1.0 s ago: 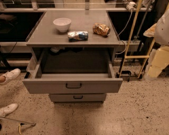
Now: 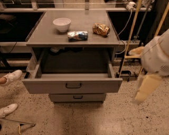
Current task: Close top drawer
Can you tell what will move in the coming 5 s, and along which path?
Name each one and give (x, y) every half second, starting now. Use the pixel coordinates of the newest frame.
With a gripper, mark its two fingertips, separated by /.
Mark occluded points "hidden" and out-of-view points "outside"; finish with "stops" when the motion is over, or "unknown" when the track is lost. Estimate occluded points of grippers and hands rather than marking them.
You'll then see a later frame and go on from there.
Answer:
gray top drawer: (74, 70) (74, 70) (74, 70) (74, 70) (74, 70) (74, 70) (74, 70) (74, 66) (74, 63) (74, 63) (75, 61)
robot gripper with yellow fingers: (136, 102)/(129, 53) (98, 124)/(96, 77) (77, 133)/(81, 97) (67, 134)/(77, 108) (64, 134)/(75, 108) (67, 130)/(79, 96) (68, 114)/(82, 85) (69, 109)/(83, 81) (69, 96)/(87, 73) (69, 93)/(86, 72) (69, 90)/(86, 69)

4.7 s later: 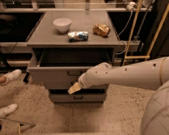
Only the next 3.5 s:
gray top drawer: (74, 62) (75, 60) (75, 58) (75, 56) stops
robot gripper with yellow fingers: (69, 93)/(86, 71) (68, 89)/(86, 68) (68, 85)/(85, 65) (68, 82)/(86, 63) (71, 75)/(86, 61) (71, 74)/(87, 60) (76, 77)/(93, 61) (80, 81)/(98, 63)

